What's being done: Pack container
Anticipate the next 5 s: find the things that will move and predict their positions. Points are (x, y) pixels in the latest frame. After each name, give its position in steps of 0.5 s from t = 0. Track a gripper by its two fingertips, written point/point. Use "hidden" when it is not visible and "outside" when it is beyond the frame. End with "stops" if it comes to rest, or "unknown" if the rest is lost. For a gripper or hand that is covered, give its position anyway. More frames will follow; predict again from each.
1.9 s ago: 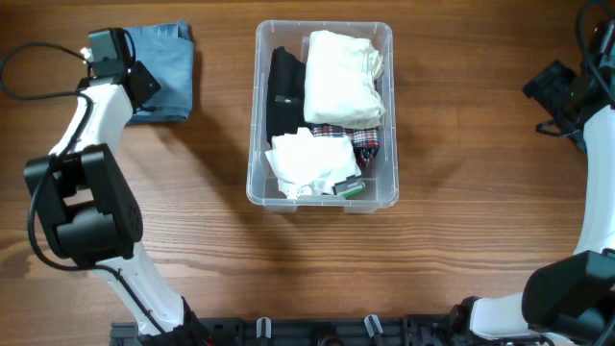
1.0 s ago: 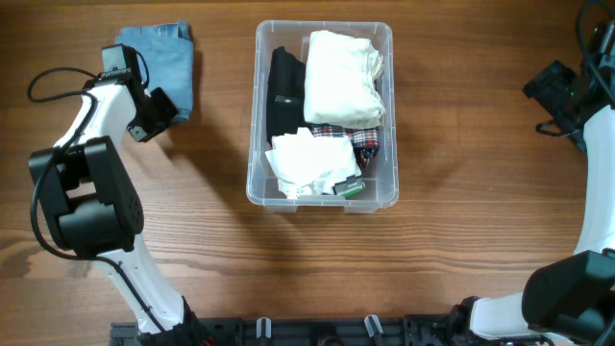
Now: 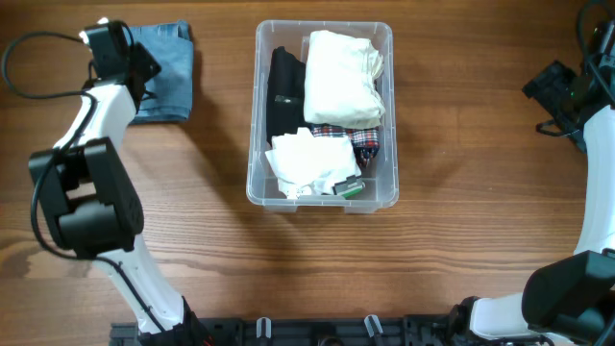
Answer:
folded blue jeans: (156, 72) (166, 73) (177, 75) (189, 77) (196, 85) (155, 100) (153, 102) (155, 106) stops
robot's left gripper: (139, 64)/(139, 64) (149, 92)/(149, 92) (157, 101)/(157, 101) (216, 94)/(216, 94) (207, 105)/(207, 105) (148, 123)/(148, 123) (152, 121)/(152, 121) (123, 104)/(143, 81) (65, 128)/(88, 112) (104, 127)/(127, 110) (121, 130)/(139, 114)

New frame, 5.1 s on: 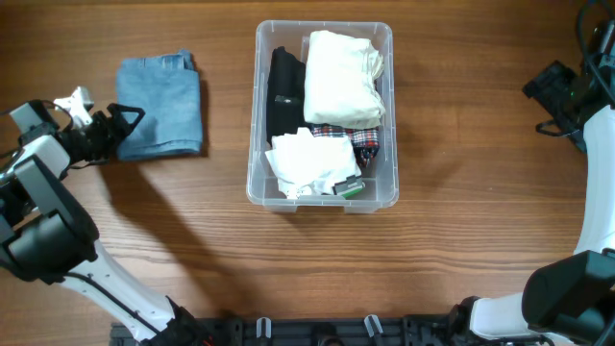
folded blue jeans: (160, 106) (179, 98) (182, 88) (175, 47) (281, 83) (349, 97) (373, 113) (356, 125) (342, 133) (332, 136) (333, 137)
robot's left gripper: (129, 129)/(147, 114) (158, 123)/(160, 122) (160, 112)/(160, 111) (120, 51)/(121, 50) (262, 113)/(263, 111) (327, 124)/(330, 124) (348, 130)/(351, 131) (339, 136)/(341, 136) (278, 143)/(303, 134) (306, 84)/(314, 86) (350, 120)/(350, 120)

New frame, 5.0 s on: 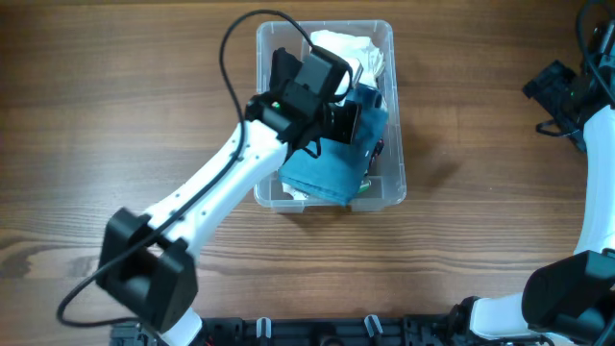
folded blue jeans: (333, 137) (339, 141) (338, 141) (338, 141) (338, 141) (337, 141) (336, 141) (308, 127) (287, 117) (306, 128) (324, 138)
clear plastic bin: (329, 115) (329, 115) (329, 115) (329, 115) (329, 115) (329, 115) (329, 115) (297, 103) (274, 95) (293, 103) (311, 112)
robot's left gripper: (350, 120)/(350, 120) (366, 152)/(366, 152) (341, 151)/(342, 151) (346, 188)/(346, 188) (347, 187)/(347, 187) (350, 125)/(350, 125) (362, 106)/(362, 106) (346, 99)/(346, 99) (304, 83)/(304, 83) (334, 103)/(334, 103) (353, 122)/(353, 122)

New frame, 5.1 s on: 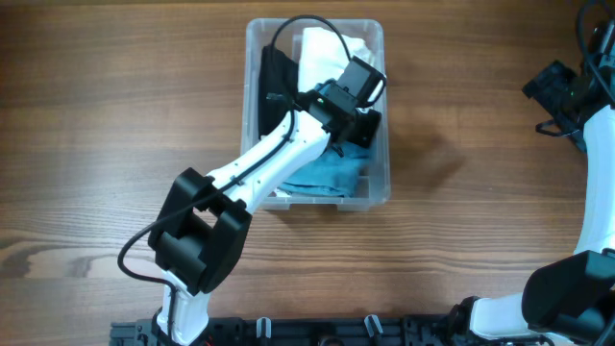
robot's left gripper: (362, 128)/(362, 128) (363, 123)/(367, 124) (295, 59)/(342, 67) (142, 143)/(212, 149) (130, 225)/(198, 231) (128, 196)/(188, 192) (150, 171)/(204, 177) (142, 168)/(196, 173) (156, 171)/(206, 174) (164, 185)/(210, 181) (163, 185)/(209, 181)

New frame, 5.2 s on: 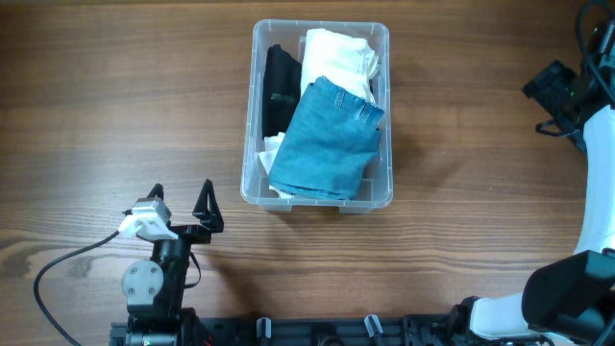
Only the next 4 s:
robot's right gripper: (540, 90)/(583, 127) (588, 72)/outside (593, 117)/outside (485, 156)/(529, 171) (460, 166)/(498, 175) (440, 172)/(487, 173) (435, 176)/(483, 176) stops

